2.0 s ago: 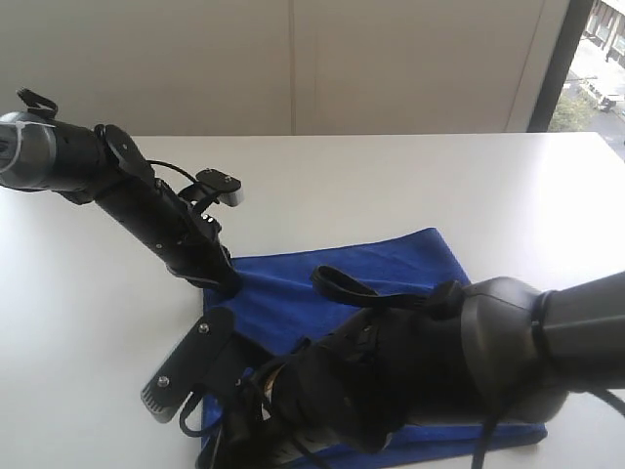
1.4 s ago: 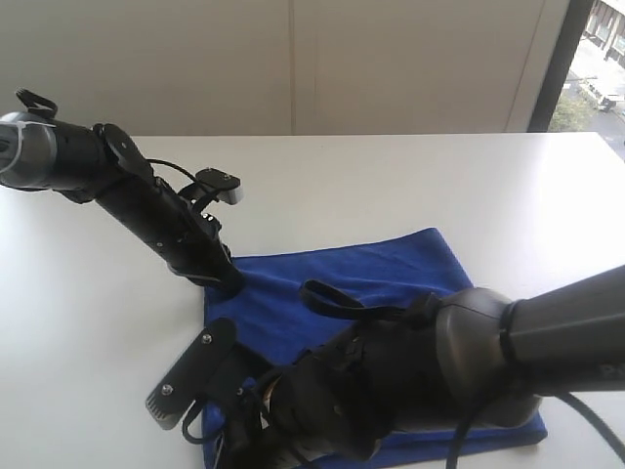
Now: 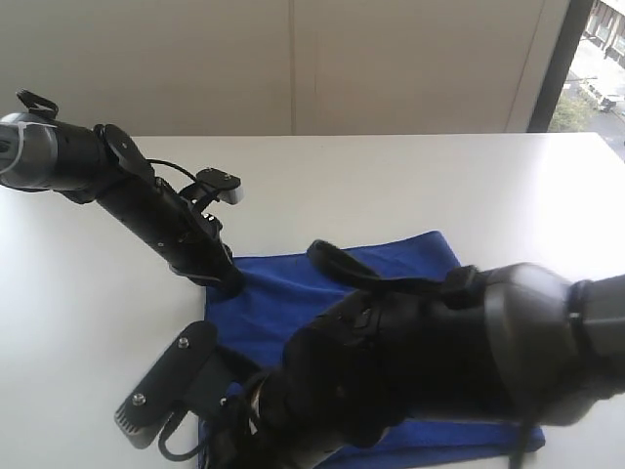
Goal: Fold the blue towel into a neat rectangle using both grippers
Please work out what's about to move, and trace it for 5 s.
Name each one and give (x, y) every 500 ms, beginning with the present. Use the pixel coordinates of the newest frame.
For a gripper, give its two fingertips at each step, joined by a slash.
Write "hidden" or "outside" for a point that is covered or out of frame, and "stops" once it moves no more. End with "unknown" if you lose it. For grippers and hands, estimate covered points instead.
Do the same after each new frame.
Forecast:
blue towel: (352, 362) (352, 362) (352, 362) (352, 362) (352, 362) (353, 363) (355, 364) (356, 365) (334, 352) (334, 352) (333, 363)
robot's left gripper: (243, 274)/(245, 275) (243, 274)/(245, 275) (243, 274)/(245, 275) (243, 274)/(245, 275) (243, 273)/(245, 274) (243, 273)/(245, 274) (243, 272)/(245, 273) (242, 272)/(244, 273) (228, 223)/(230, 224) (211, 137)/(213, 139) (145, 31)/(148, 32)
robot's right gripper: outside/(234, 461) (404, 425)/(434, 382) (402, 428)/(413, 412) (469, 441)/(481, 409) (526, 463)/(530, 416) (544, 439)/(545, 433) (554, 446)/(554, 443) (508, 431)/(531, 366) (373, 358)/(373, 357) (352, 391)/(352, 391) (344, 435)/(344, 434)

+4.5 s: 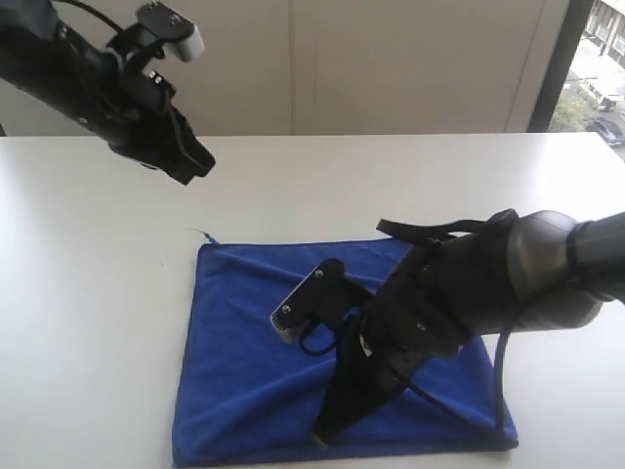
blue towel: (334, 352) (333, 363) (332, 374) (335, 373) (351, 354) (387, 341) (391, 337) (412, 332) (433, 327) (432, 328) (399, 339)
robot's left gripper: (211, 137)/(213, 139) (145, 31)/(148, 32) outside outside outside outside stops
robot's right gripper: (352, 391)/(352, 391) (344, 435)/(344, 434) (282, 373)/(283, 373) (207, 420)/(207, 420) (241, 309)/(241, 309) (295, 270)/(295, 270) (363, 264)/(363, 264) (404, 260)/(404, 260) (483, 264)/(484, 264) (373, 304)/(373, 304) (328, 338)/(328, 338)

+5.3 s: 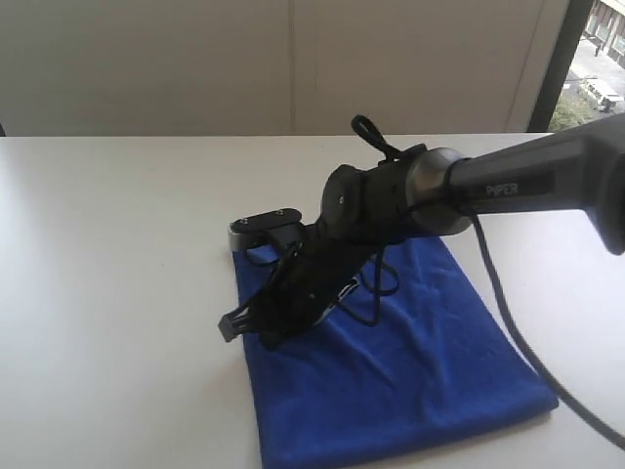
blue towel: (379, 346) (378, 343) (379, 334) (381, 320) (381, 318) stops
robot's left gripper: outside outside outside outside outside outside outside (203, 268)/(204, 272) (263, 306)/(265, 338) (278, 325)/(274, 368) (278, 335)/(273, 379)
robot's right gripper: (266, 346)/(266, 345) (265, 259)/(265, 259) (313, 300)/(313, 300) (338, 255)/(338, 255) (422, 250)/(422, 250) (433, 234)/(434, 234) (450, 221)/(450, 221) (482, 293)/(482, 293) (488, 380)/(489, 349) (507, 414)/(501, 363) (514, 440)/(504, 387)

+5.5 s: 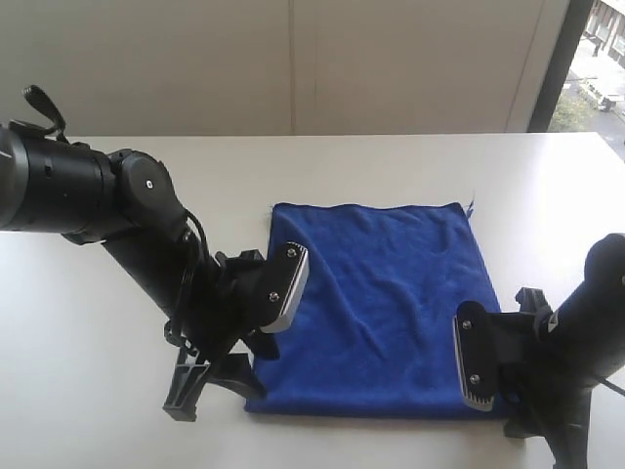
blue towel: (384, 316) (384, 316) (376, 327) (365, 338) (355, 344) (349, 343) (347, 334) (341, 325) (325, 314) stops
robot's left gripper: (281, 325)/(275, 370) (275, 349)/(269, 393) (274, 357)/(271, 382) (235, 422)/(234, 430) (202, 418)/(202, 426) (194, 291)/(196, 298) (194, 291)/(196, 298) (209, 278)/(212, 284) (210, 244)/(213, 251) (231, 251)/(233, 257) (232, 254)/(234, 260)
robot's right gripper: (511, 438)/(502, 386) (510, 434)/(501, 382) (504, 425)/(500, 395) (501, 462)/(501, 460) outside (527, 322)/(527, 320) (514, 303)/(515, 301) (480, 276)/(480, 274) (449, 260)/(449, 259) (448, 263)/(448, 262) (436, 259)/(437, 257)

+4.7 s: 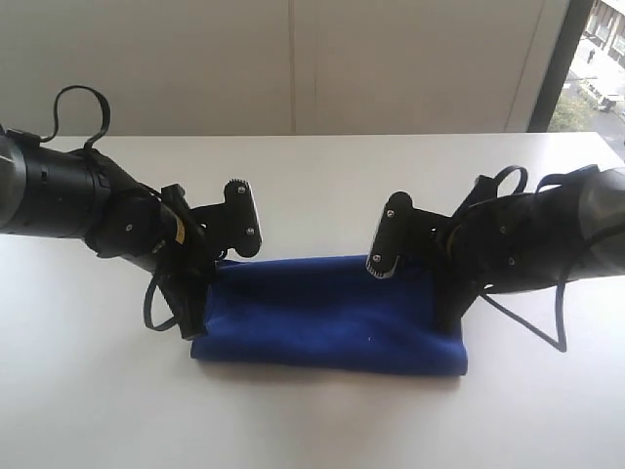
blue towel: (326, 316) (324, 310) (314, 300) stops
robot's left gripper: (232, 254)/(235, 260) (224, 250)/(227, 256) (201, 241)/(218, 273) (178, 214)/(199, 240) (52, 224)/(56, 226) outside outside outside (184, 163)/(187, 164) (210, 261)/(213, 262) (210, 262)/(213, 262)
robot's right gripper: (445, 262)/(446, 261) (433, 263)/(433, 262) (418, 258)/(438, 218) (468, 241)/(508, 203) (410, 217)/(423, 207) (441, 218)/(454, 208) (442, 214)/(456, 204) (420, 217)/(434, 208) (396, 223)/(396, 223) (399, 306)/(399, 306) (400, 306)/(401, 306)

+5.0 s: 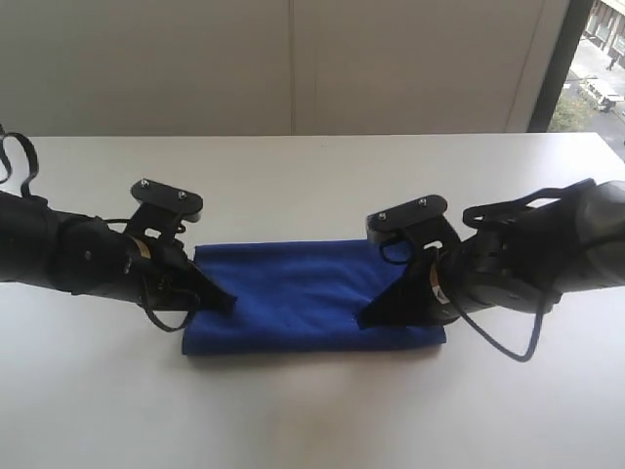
robot's left gripper: (210, 262)/(213, 262) (137, 94)/(141, 95) outside outside outside outside outside outside outside stops
robot's right gripper: (400, 306)/(401, 306) (466, 163)/(467, 163) outside (556, 397)/(557, 396) (555, 395)/(555, 395) (555, 395)/(555, 395) (555, 395)/(555, 395) (555, 395)/(555, 395) (555, 395)/(555, 395) (555, 395)/(555, 395) outside

